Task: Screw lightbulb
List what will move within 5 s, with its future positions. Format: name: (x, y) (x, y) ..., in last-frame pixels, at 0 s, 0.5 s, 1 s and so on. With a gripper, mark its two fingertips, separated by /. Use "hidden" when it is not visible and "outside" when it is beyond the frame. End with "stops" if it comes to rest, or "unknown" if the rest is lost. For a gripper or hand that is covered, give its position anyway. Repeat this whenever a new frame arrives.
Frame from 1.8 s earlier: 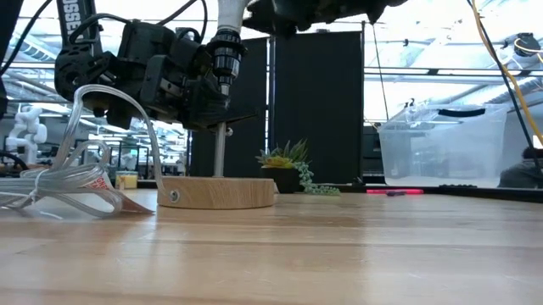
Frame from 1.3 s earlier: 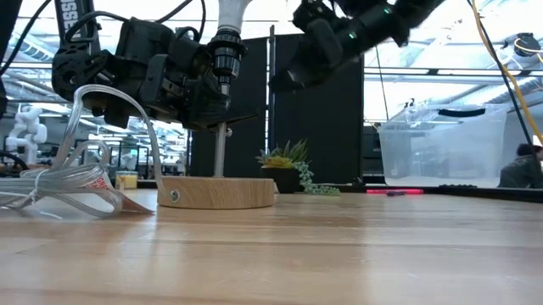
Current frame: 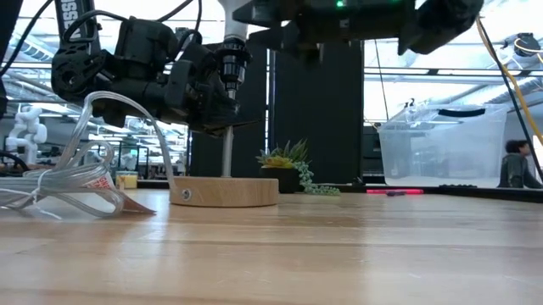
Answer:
white light bulb: (238, 3) (234, 3) (231, 3) (228, 2) (228, 2) (229, 2) (231, 2) stops
robot's left gripper: (257, 132)/(257, 132) (258, 132)/(257, 131) (257, 130)/(257, 129) (253, 126)/(252, 125) (251, 124)/(250, 123) (250, 123)/(249, 122) (251, 124)/(249, 123) (251, 124)/(250, 124) (253, 128)/(252, 127) (256, 130)/(255, 130) (257, 132)/(256, 131)
robot's right gripper: (234, 18)/(249, 37) (223, 9)/(239, 27) (221, 14)/(230, 25) (217, 13)/(222, 24) (229, 10)/(226, 20) (221, 2)/(219, 17) (226, 6)/(223, 25) (243, 18)/(241, 33) (258, 32)/(260, 50) (251, 18)/(267, 37) (212, 3)/(233, 26)

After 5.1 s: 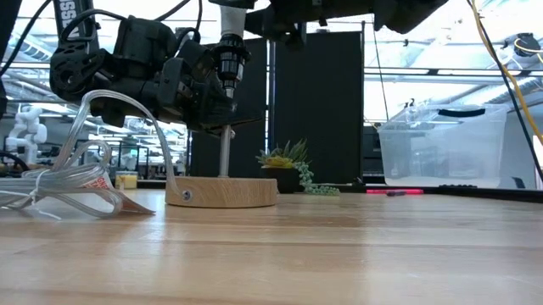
robot's left gripper: (256, 132)/(256, 131) (255, 132)/(255, 132) (251, 132)/(250, 131) (248, 132)/(246, 131) (246, 135)/(245, 134) (247, 137)/(246, 136) (251, 139)/(250, 139) (257, 134)/(257, 134) stops
robot's right gripper: outside/(231, 20) (210, 13)/(220, 25) (210, 11)/(214, 23) (223, 9)/(220, 19) outside/(218, 6) outside/(220, 8) outside/(238, 18) outside/(265, 19) (225, 26)/(250, 45) (209, 25)/(226, 37) (201, 25)/(214, 34)

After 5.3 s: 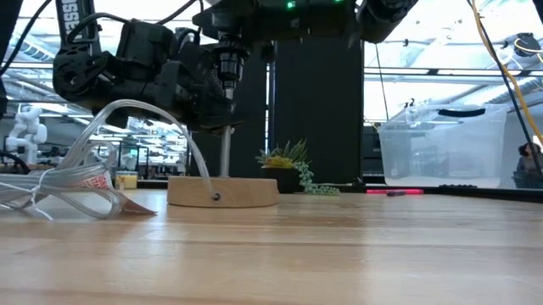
robot's right gripper: (196, 22)/(204, 31) (202, 15)/(205, 24) (216, 7)/(213, 18) outside/(213, 12) outside/(232, 14) (260, 18)/(262, 39) (239, 15)/(254, 35) (224, 13)/(238, 28) (221, 18)/(228, 30) (228, 14)/(226, 25) outside/(225, 7)

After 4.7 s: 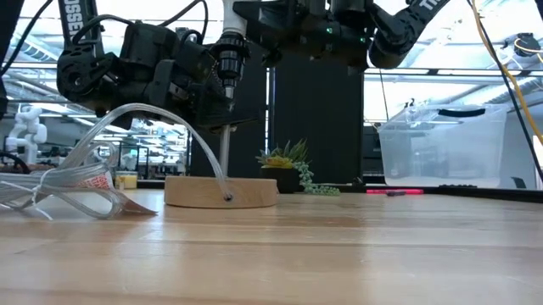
lamp with round wooden base: (225, 142) (217, 139) (207, 133) (210, 135) (216, 138) (227, 143) (229, 145) (229, 145) (228, 143) stops
bundled silver power cord: (59, 184) (55, 183) (50, 181) (51, 181) (53, 182) (59, 182) (90, 182) (107, 183) (103, 184) (100, 185) (98, 186)
robot's left gripper: (251, 129)/(250, 128) (245, 133)/(244, 132) (237, 127)/(235, 126) (240, 129)/(238, 128) (245, 134)/(243, 133) (256, 132)/(256, 132) (257, 135)/(258, 135) (258, 135)/(258, 135) (256, 128)/(256, 127) (258, 117)/(257, 116) (260, 122)/(258, 121)
robot's right gripper: (233, 9)/(229, 20) outside/(225, 4) outside outside outside outside/(225, 22) (224, 31)/(235, 43) (226, 16)/(237, 28) (224, 7)/(227, 19) outside/(223, 9) outside/(220, 11)

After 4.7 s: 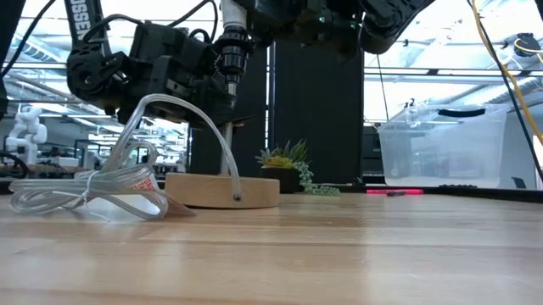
white light bulb: (234, 1) (242, 1) (248, 3) (248, 7) (247, 8) (243, 6) (247, 4) (253, 2) (259, 0) stops
lamp with round wooden base: (227, 140) (229, 140) (232, 141) (236, 144) (238, 146) (236, 143) (235, 137) (235, 131) (236, 127) (245, 133) (250, 135)
bundled silver power cord: (98, 186) (98, 186) (103, 185) (127, 183) (141, 182) (138, 183) (137, 184) (137, 184) (137, 185) (138, 185) (149, 185)
robot's left gripper: (258, 120)/(257, 119) (260, 122)/(258, 122) (264, 127)/(264, 126) (266, 134)/(266, 134) (265, 137)/(265, 137) (264, 138)/(264, 138) (262, 125)/(261, 125) (263, 110)/(262, 109) (269, 104)/(267, 104) (279, 106)/(277, 105) (279, 112)/(277, 111)
robot's right gripper: outside/(220, 6) outside/(222, 17) outside/(244, 9) (226, 13)/(242, 29) (223, 14)/(238, 26) (220, 13)/(229, 22) outside/(224, 11) outside outside outside outside

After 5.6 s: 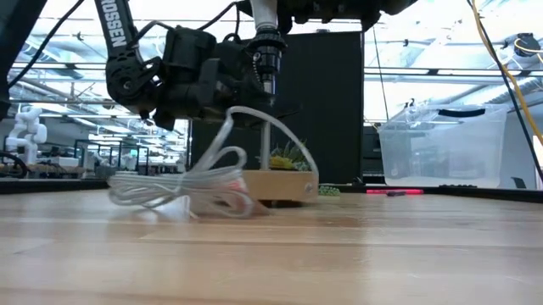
white light bulb: (264, 1) (260, 2) (256, 3) (254, 7) (252, 11) (250, 12) (248, 11) (249, 10) (259, 7) (266, 5) (263, 3)
lamp with round wooden base: (266, 137) (259, 139) (253, 141) (252, 143) (251, 146) (252, 146) (253, 146) (253, 145) (250, 144) (247, 142) (246, 141)
bundled silver power cord: (188, 185) (201, 185) (213, 186) (230, 185) (246, 184) stops
robot's left gripper: (296, 115)/(295, 115) (287, 123)/(287, 122) (283, 123)/(283, 123) (283, 124)/(284, 123) (278, 128)/(279, 127) (276, 129)/(277, 128) (278, 130)/(279, 129) (281, 132)/(282, 131) (279, 130)/(278, 129) (275, 132)/(274, 131) (274, 134)/(273, 133)
robot's right gripper: outside/(237, 3) (246, 5)/(245, 24) (242, 14)/(246, 32) (261, 7)/(274, 27) (258, 33)/(275, 47) (239, 20)/(256, 34) (238, 30)/(248, 38) (243, 33)/(248, 40) (251, 26)/(249, 35) (257, 19)/(252, 28) (254, 6)/(247, 16)

